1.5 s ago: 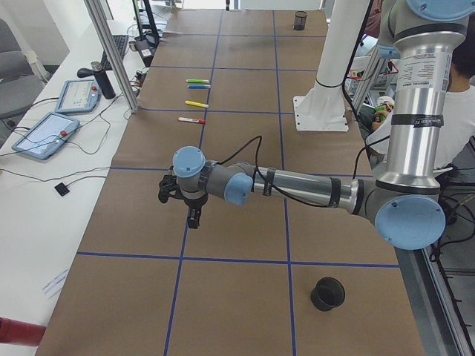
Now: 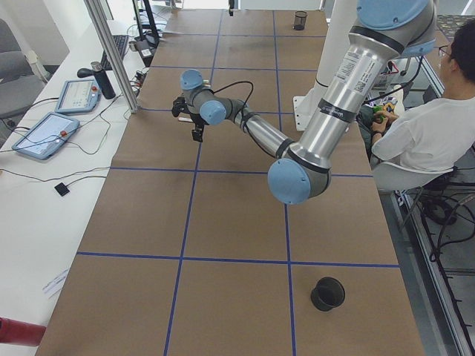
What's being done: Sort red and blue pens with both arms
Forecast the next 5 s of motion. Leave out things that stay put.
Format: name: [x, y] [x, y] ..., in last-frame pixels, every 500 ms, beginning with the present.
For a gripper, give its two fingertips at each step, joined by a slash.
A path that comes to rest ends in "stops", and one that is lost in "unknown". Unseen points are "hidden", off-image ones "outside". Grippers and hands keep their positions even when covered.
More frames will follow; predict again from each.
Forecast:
white marker with red cap: [191, 120] [191, 120] [191, 120] [191, 120] [191, 120] [191, 120] [188, 127] [185, 134] [182, 144] [185, 166] [188, 189]
robot's left gripper: [200, 141]/[207, 126] [198, 126]/[205, 113] [195, 121]/[202, 110] [196, 123]/[201, 114] [198, 125]/[202, 118] [200, 125]/[202, 121] [199, 122]/[200, 119] [194, 131]/[196, 128] [194, 150]/[195, 147] [197, 179]/[197, 175] [199, 199]/[199, 195]
robot's right gripper: [232, 21]/[231, 19] [232, 22]/[231, 21] [233, 24]/[232, 22] [235, 26]/[234, 24] [236, 27]/[234, 25] [236, 27]/[234, 25] [235, 29]/[233, 28] [228, 37]/[227, 34] [221, 52]/[221, 48] [215, 68]/[217, 62] [210, 81]/[212, 74]

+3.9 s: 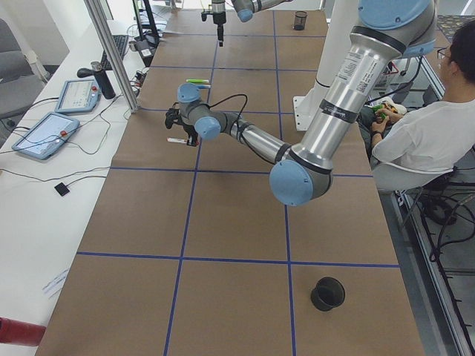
white marker with red cap: [182, 141] [185, 163] [188, 186] [191, 208] [201, 212] [212, 216] [226, 223] [243, 232] [259, 240] [276, 248] [302, 267]
blue marker: [199, 87] [199, 87] [199, 87] [199, 87] [199, 87] [199, 87] [199, 87] [198, 84] [197, 79] [195, 73] [198, 67]
robot's left gripper: [194, 147]/[195, 144] [196, 176]/[197, 172] [198, 197]/[199, 193] [206, 213]/[207, 209] [215, 214]/[215, 210] [225, 220]/[226, 216] [242, 227]/[243, 223] [259, 234]/[259, 229] [273, 243]/[273, 238] [292, 250]/[291, 245] [322, 275]/[321, 270]
robot's right gripper: [221, 50]/[222, 46] [216, 66]/[217, 61] [210, 80]/[212, 73] [207, 88]/[210, 82] [207, 91]/[210, 85] [207, 91]/[209, 87] [208, 91]/[209, 88] [208, 91]/[209, 90] [205, 87]/[205, 85] [204, 78]/[205, 77] [208, 70]/[209, 69]

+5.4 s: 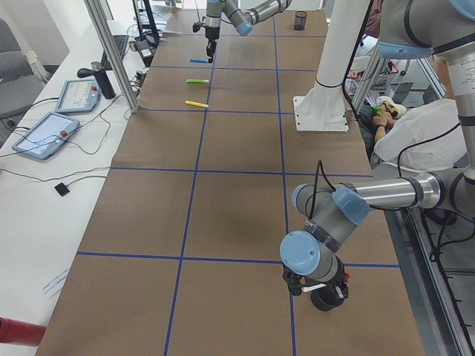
white marker with red cap: [326, 283] [336, 284] [346, 285] [348, 283] hidden hidden hidden hidden [332, 291] stops
blue marker: [200, 61] [207, 48] [213, 36] [217, 30] [218, 26] [219, 23] [220, 20] [222, 18] [225, 16] [233, 12] [240, 9]
robot's left gripper: [342, 281]/[341, 275] [358, 274]/[354, 268] [363, 278]/[359, 273] [363, 273]/[359, 268] [360, 272]/[356, 267] [361, 276]/[354, 269] [353, 289]/[333, 265] [320, 302]/[303, 274] [264, 296]/[256, 266] [217, 264]/[216, 235] [194, 235]/[195, 208]
robot's right gripper: [210, 66]/[210, 65] [214, 50]/[215, 50] [222, 39]/[223, 39] [225, 34]/[226, 34] [227, 30]/[228, 30] [227, 29]/[228, 29] [228, 23]/[229, 24] [228, 23]/[229, 23] [232, 23]/[233, 22] [235, 17]/[235, 16] [244, 12]/[245, 11]

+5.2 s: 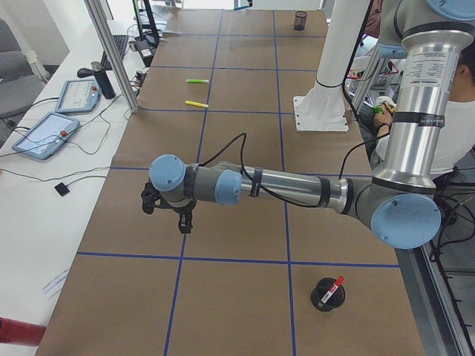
blue marker: [243, 7] [261, 5] [280, 3] [295, 4] [299, 7] [303, 10] [304, 15] [301, 20] stops
robot's left gripper: [190, 227]/[191, 202] [185, 208]/[187, 183] [184, 200]/[187, 176] [184, 196]/[187, 172] [183, 190]/[187, 166] [183, 186]/[187, 162] [183, 184]/[187, 161] [183, 185]/[187, 162] [188, 193]/[191, 169] [196, 205]/[198, 181] [191, 214]/[194, 191]
robot's right gripper: [250, 13]/[250, 12] [271, 7]/[271, 6] [288, 3]/[288, 2] [301, 2]/[301, 2] [308, 3]/[308, 3] [311, 3]/[312, 3] [310, 5]/[310, 4] [295, 7]/[296, 5] [269, 8]/[269, 6] [250, 11]/[250, 8] [236, 17]/[236, 13]

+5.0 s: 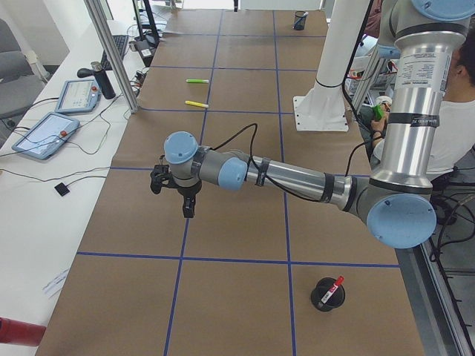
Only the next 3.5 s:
robot's right gripper: [236, 17]/[235, 13] [229, 22]/[228, 17] [227, 22]/[226, 18] stops

